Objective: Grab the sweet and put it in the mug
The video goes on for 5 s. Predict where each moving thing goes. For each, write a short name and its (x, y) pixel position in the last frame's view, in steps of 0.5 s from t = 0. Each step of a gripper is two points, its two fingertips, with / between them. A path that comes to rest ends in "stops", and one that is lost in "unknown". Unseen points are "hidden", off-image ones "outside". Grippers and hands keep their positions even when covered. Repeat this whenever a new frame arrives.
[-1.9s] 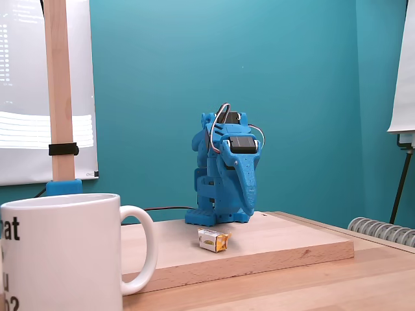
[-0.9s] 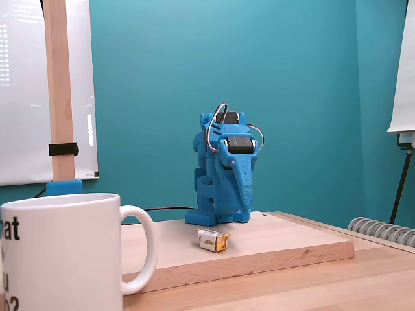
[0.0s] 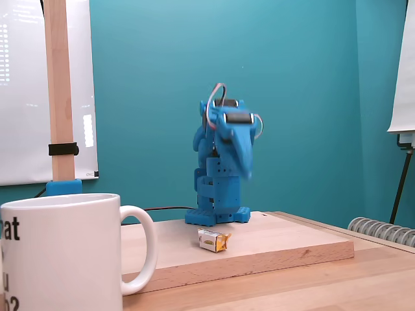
gripper: (248, 178)/(248, 176) (228, 129)/(228, 127) (223, 147)/(223, 145) (223, 174)/(223, 173) (223, 174)/(223, 173) (223, 174)/(223, 173) (224, 178)/(224, 176) (223, 180)/(223, 179) (223, 186)/(223, 186) (223, 191)/(223, 190) (224, 228)/(224, 228)

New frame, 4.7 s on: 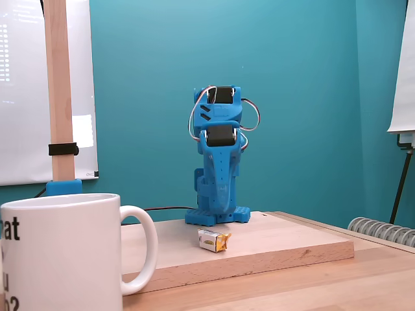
gripper: (224, 210)/(224, 209) (223, 241)/(223, 241) (223, 226)/(223, 225) (216, 213)/(216, 212) (177, 201)/(177, 200) (204, 224)/(203, 224) (227, 230)/(226, 229) (228, 231)/(226, 230) (227, 236)/(214, 236) (211, 237)/(197, 237) (212, 243)/(199, 244)

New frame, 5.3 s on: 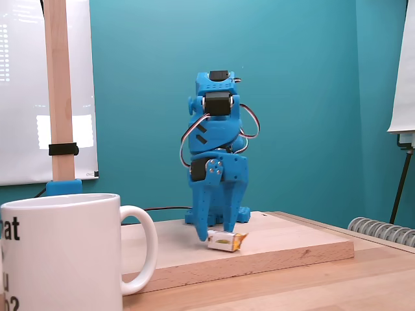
white and orange wrapped sweet: (226, 241) (228, 242) (228, 241) (226, 172) (165, 141) (117, 108) (88, 132) (91, 141) (89, 140) (78, 141) hidden
gripper: (225, 241)/(212, 242) (229, 243)/(217, 243) (230, 241)/(225, 241) (231, 190)/(226, 187) (157, 147)/(150, 143) (128, 121)/(122, 116) (95, 138)/(88, 133) (101, 148)/(92, 144) (106, 156)/(97, 152) (91, 137)/(79, 131) (89, 129)/(75, 123)

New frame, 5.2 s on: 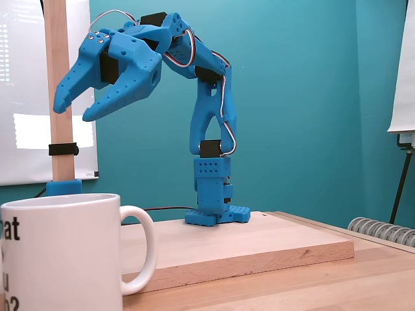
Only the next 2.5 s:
gripper: (87, 123)/(73, 117) (107, 96)/(105, 95) (207, 154)/(207, 153) (260, 200)/(260, 199) (263, 205)/(264, 204) (263, 205)/(264, 204)

